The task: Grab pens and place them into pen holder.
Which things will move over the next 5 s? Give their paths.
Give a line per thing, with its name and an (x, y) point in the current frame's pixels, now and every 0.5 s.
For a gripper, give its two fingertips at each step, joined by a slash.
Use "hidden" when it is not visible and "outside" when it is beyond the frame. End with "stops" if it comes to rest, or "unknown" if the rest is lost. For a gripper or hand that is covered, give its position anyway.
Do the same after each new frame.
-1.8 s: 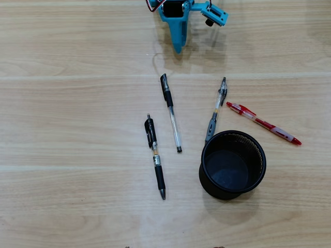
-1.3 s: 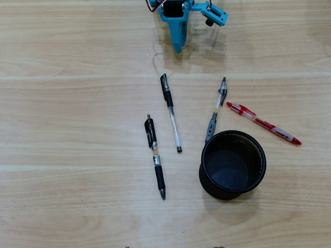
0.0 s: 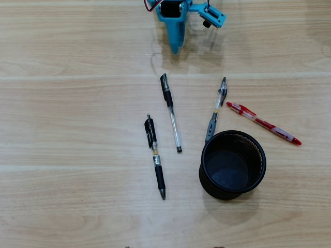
black retractable pen: (156, 157) (156, 157) (156, 157) (156, 157) (156, 157) (156, 157) (155, 155) (152, 147) (178, 129) (241, 135) (249, 161)
gripper: (181, 47)/(178, 51) (181, 46)/(178, 51) (182, 46)/(179, 51) (189, 73)/(179, 82) (147, 137)/(122, 147) (164, 143)/(140, 151) (167, 145)/(146, 153) (153, 147)/(149, 148) (174, 134)/(169, 135) (240, 135)/(235, 136) (260, 171)/(256, 172)

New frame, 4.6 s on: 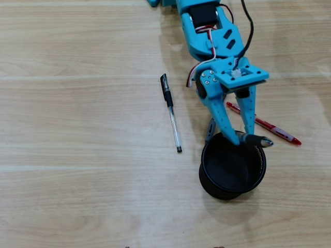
black retractable pen: (244, 139) (250, 167) (237, 171) (227, 174) stops
clear pen with black cap: (171, 113) (171, 113) (171, 113) (171, 113) (171, 113) (171, 113) (165, 109) (158, 101) (260, 141) (239, 180) (239, 180)
gripper: (247, 141)/(242, 142) (260, 172)/(253, 174) (243, 143)/(228, 146) (198, 96)/(189, 97) (190, 104)/(182, 111) (176, 108)/(167, 115) (167, 109)/(165, 111) (161, 107)/(158, 107) (263, 146)/(259, 147) (265, 153)/(254, 156) (247, 103)/(236, 105)

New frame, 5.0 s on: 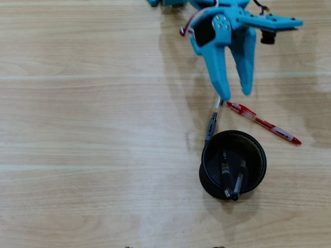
black retractable pen: (226, 174) (226, 174) (226, 175) (226, 181) (227, 187) stops
clear pen with black cap: (239, 180) (239, 181) (239, 181) (239, 187) (239, 192) stops
clear pen with gray grip: (216, 111) (216, 111) (216, 111) (211, 105) (213, 108) (242, 146) (248, 172) (248, 178) (248, 182) stops
red pen: (264, 123) (264, 123) (264, 123) (265, 123) (265, 123) (265, 123) (265, 123) (265, 123) (267, 122) (270, 121) (274, 120)
black mesh pen holder: (233, 165) (233, 165) (233, 165) (234, 171) (234, 176) stops
gripper: (247, 103)/(236, 105) (217, 60)/(199, 66) (231, 106)/(214, 112) (216, 122)/(212, 123) (210, 100)/(207, 100) (253, 148)/(249, 149) (265, 176)/(254, 179) (315, 132)/(307, 136) (258, 89)/(256, 100) (270, 111)/(269, 123) (269, 121)/(268, 124)

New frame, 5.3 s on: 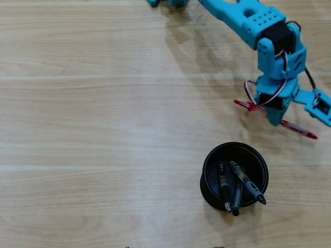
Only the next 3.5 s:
red pen: (276, 119) (261, 143) (247, 167) (242, 180) (243, 184) stops
gripper: (284, 122)/(283, 125) (329, 144)/(325, 145) (247, 172)/(243, 172) (257, 176)/(249, 177) (245, 109)/(240, 111) (193, 46)/(190, 51) (199, 40)/(199, 46) (200, 40)/(199, 46)

